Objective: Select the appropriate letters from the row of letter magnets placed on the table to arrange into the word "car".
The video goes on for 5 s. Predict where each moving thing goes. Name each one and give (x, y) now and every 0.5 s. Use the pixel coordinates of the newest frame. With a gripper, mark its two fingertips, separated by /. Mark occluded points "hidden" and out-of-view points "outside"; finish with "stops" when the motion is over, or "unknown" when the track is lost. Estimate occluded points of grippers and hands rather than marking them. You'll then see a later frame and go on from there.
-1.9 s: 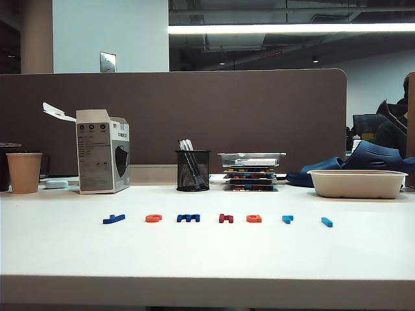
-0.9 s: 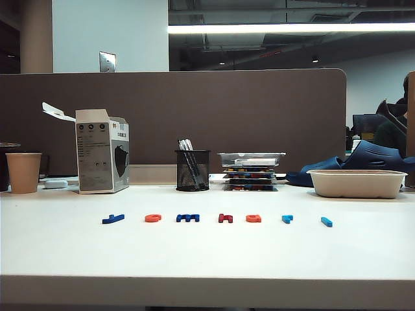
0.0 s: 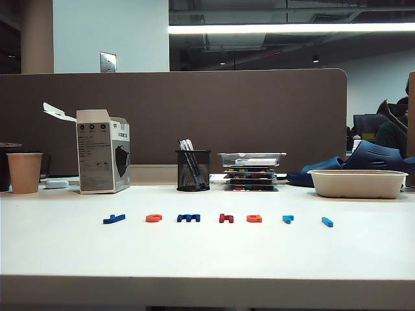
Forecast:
robot's right gripper: outside outside outside outside outside outside outside outside (221, 55)/(222, 56) (191, 133)/(192, 134) (165, 142)/(179, 151)

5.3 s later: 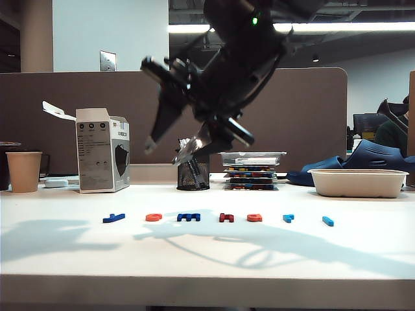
orange letter c magnet: (154, 218) (154, 218) (154, 218) (154, 218) (154, 218) (154, 218) (154, 218) (154, 218) (154, 218) (150, 218) (144, 218)
robot's right gripper: (146, 148)/(172, 163) (145, 180)/(169, 193) (147, 178)/(172, 189) (130, 179)/(164, 190) (130, 209)/(166, 218) (129, 211)/(164, 219) (131, 214)/(166, 222) (129, 217)/(164, 224) (131, 222)/(165, 228) (139, 225)/(159, 229) (132, 228)/(147, 231)

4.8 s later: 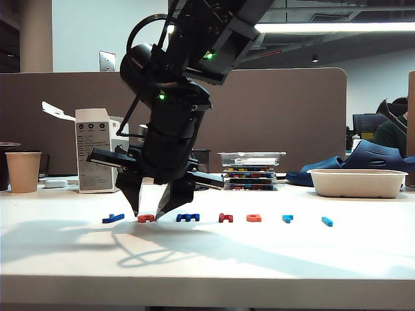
orange letter c magnet: (146, 218) (140, 218) (139, 218) (139, 218) (139, 218) (139, 218) (139, 218) (138, 218) (136, 220) (137, 222) (144, 226)
robot's right gripper: (135, 227)/(154, 230) (127, 230)/(142, 233) (121, 229)/(149, 235) (131, 223)/(163, 229) (130, 220)/(160, 227) (134, 226)/(158, 230) (132, 230)/(157, 234) (133, 238)/(147, 239) (137, 241)/(146, 241) (142, 247)/(147, 247) (150, 252)/(155, 251)

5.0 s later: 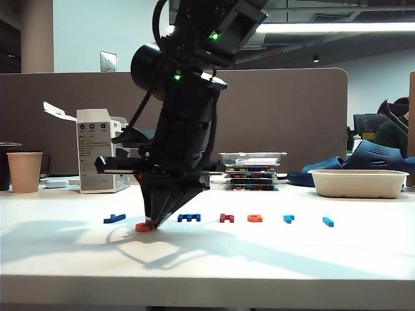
orange letter c magnet: (145, 227) (128, 240) (117, 245) (112, 246) stops
robot's right gripper: (151, 253)/(157, 252) (138, 268)/(144, 266) (118, 278)/(124, 275) (117, 278)/(126, 275) (139, 273)/(149, 270) (155, 265)/(164, 261) (126, 262)/(135, 260) (122, 258)/(123, 258) (122, 255)/(124, 254) (128, 250)/(130, 250) (161, 245)/(162, 245)

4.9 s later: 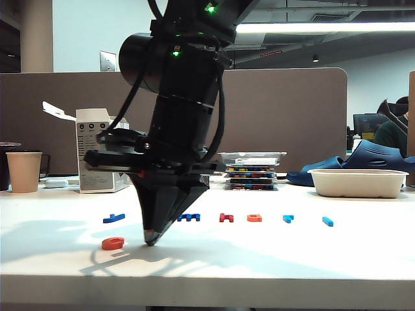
orange letter a magnet: (254, 218) (254, 218) (254, 218) (254, 218) (254, 218) (254, 218) (254, 218) (254, 218) (256, 218) (257, 218) (245, 216)
robot's right gripper: (150, 250)/(151, 250) (178, 178)/(179, 178) (212, 158)/(228, 159) (237, 188)/(264, 186) (238, 200)/(264, 198) (239, 208)/(265, 208) (241, 221)/(268, 221) (243, 221)/(270, 222) (247, 222)/(265, 222) (251, 222)/(263, 222) (251, 226)/(263, 226)

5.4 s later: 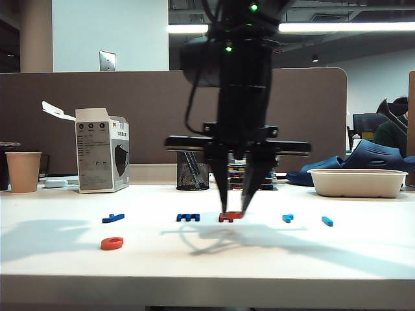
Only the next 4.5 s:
orange letter a magnet: (234, 215) (195, 218) (165, 233) (150, 245) (151, 244) (155, 243) stops
robot's right gripper: (228, 217)/(239, 218) (184, 219)/(196, 221) (145, 223)/(158, 225) (141, 247)/(154, 248) (142, 246)/(156, 247) (146, 245)/(159, 247) (150, 246)/(163, 247) (144, 248)/(166, 250) (136, 246)/(170, 250) (142, 244)/(176, 248)

